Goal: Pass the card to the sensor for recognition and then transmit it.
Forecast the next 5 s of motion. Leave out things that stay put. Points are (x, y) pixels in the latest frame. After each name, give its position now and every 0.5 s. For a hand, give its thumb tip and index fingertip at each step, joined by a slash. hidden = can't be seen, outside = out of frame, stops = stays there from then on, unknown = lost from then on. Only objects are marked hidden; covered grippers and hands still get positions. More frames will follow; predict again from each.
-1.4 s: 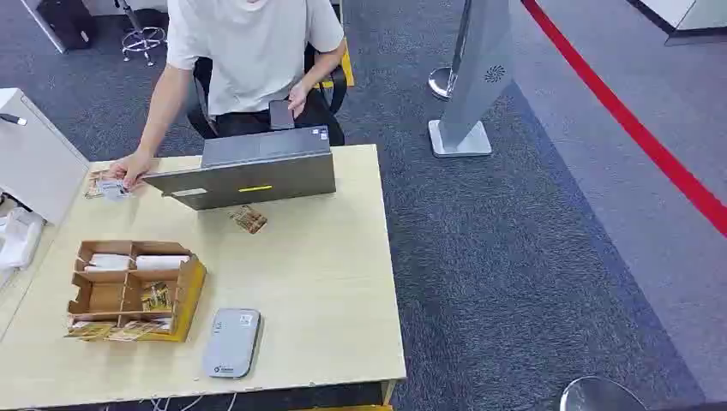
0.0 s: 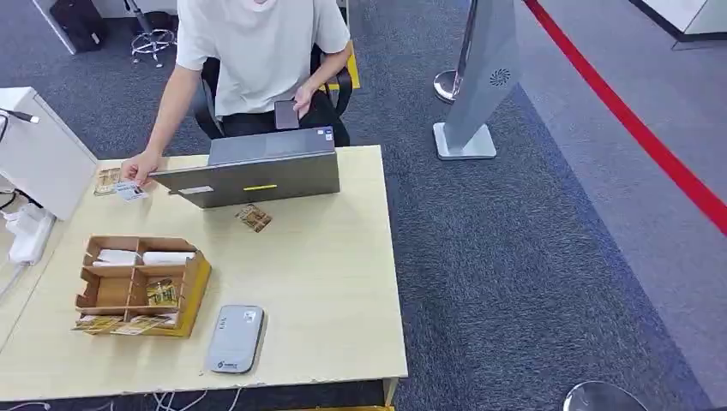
white ID card: (129, 191) (125, 189) (121, 187) (117, 185) (74, 202) (31, 218) (31, 216) (31, 214) (11, 219) (45, 214) (112, 206)
robot hand: outside outside outside outside outside (25, 236)/(2, 209) (23, 229)/(7, 208) (21, 222)/(11, 207) (19, 219)/(11, 208) (55, 214)/(51, 204) (115, 209)/(115, 201)
human hand on the left: (139, 185)/(123, 181) (133, 183)/(118, 180) (127, 181)/(114, 179) (122, 179)/(109, 178) (76, 190)/(63, 190) (31, 201)/(17, 202) (30, 203)/(17, 203) (29, 204)/(16, 204) (78, 170)/(70, 171) (185, 150)/(175, 154) (249, 137)/(239, 143)

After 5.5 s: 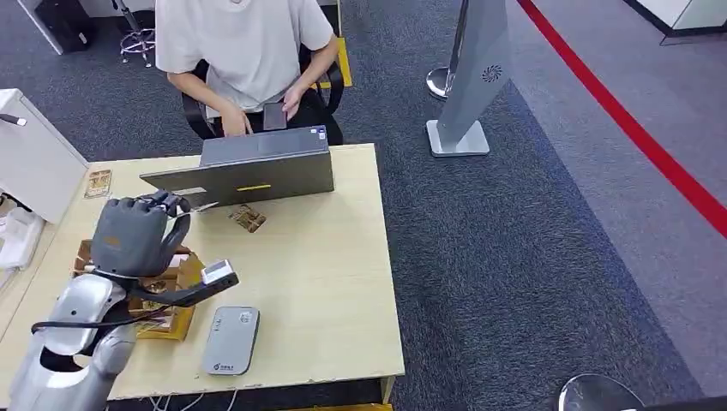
white ID card: (193, 210) (206, 259) (217, 296) (226, 311) (233, 320) (235, 324) (201, 237) (161, 158) (137, 127) hidden (128, 184)
robot hand: (185, 216)/(186, 207) (206, 263)/(208, 253) (221, 298)/(224, 288) (227, 313)/(231, 304) (231, 324)/(234, 314) (230, 328)/(234, 317) (195, 243)/(198, 233) (154, 167)/(155, 155) (131, 135)/(131, 120) (136, 165)/(137, 90) (156, 251)/(161, 183)
human hand on the left: (251, 132)/(241, 141) (253, 120)/(253, 132) (254, 113)/(260, 126) (254, 113)/(260, 125) (253, 114)/(259, 125) (253, 113)/(260, 126) (247, 109)/(256, 130) (200, 122)/(183, 136) (184, 134)/(145, 132) (153, 123)/(132, 123) (136, 178)/(110, 178)

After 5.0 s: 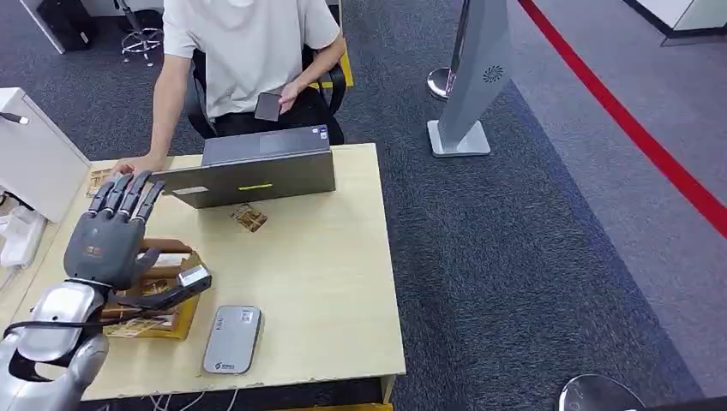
white ID card: (128, 184) (131, 187) (127, 187) (134, 183) (140, 177) (142, 176) (140, 175) (134, 176) (131, 182) (135, 186) (136, 187)
robot hand: (156, 251)/(161, 183) (168, 322)/(176, 258) (154, 365)/(157, 295) (138, 379)/(139, 306) (118, 368)/(115, 298) (117, 352)/(110, 285) (131, 342)/(122, 277) (141, 339)/(130, 274) (144, 339)/(132, 274) (145, 339)/(134, 274) (148, 335)/(136, 273)
human hand on the left: (136, 178)/(110, 178) (139, 176)/(111, 182) (137, 182)/(111, 176) (142, 183)/(114, 174) (147, 177)/(118, 172) (148, 174)/(118, 174) (140, 165)/(115, 177) (133, 166)/(115, 183) (136, 181)/(121, 188) (142, 182)/(131, 181) (144, 183)/(135, 178)

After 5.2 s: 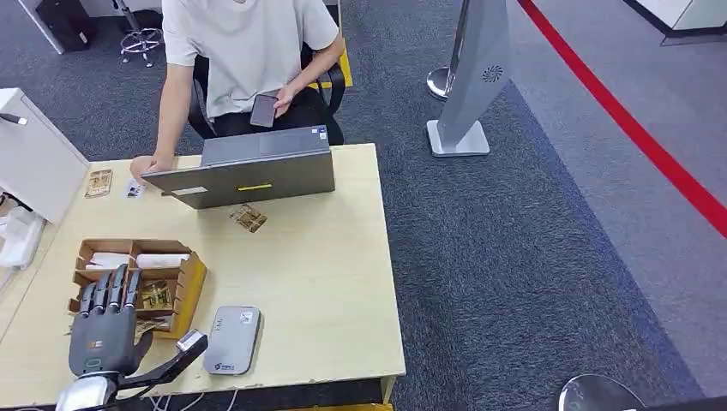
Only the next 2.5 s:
yellow cardboard organizer box: (136, 290) (140, 283) (141, 280) (150, 259) stops
golden-brown printed card: (136, 329) (148, 316) (156, 311) (140, 245) (135, 182) (131, 155)
robot hand: (150, 333)/(137, 271) (141, 318)/(141, 305) (143, 317)/(143, 304) (133, 252)/(133, 240) (124, 192)/(124, 179) (120, 163)/(121, 148)
human hand on the left: (144, 183)/(135, 178) (145, 184)/(135, 178) (145, 184)/(135, 178) (145, 182)/(136, 178) (166, 150)/(142, 161) (185, 141)/(140, 150)

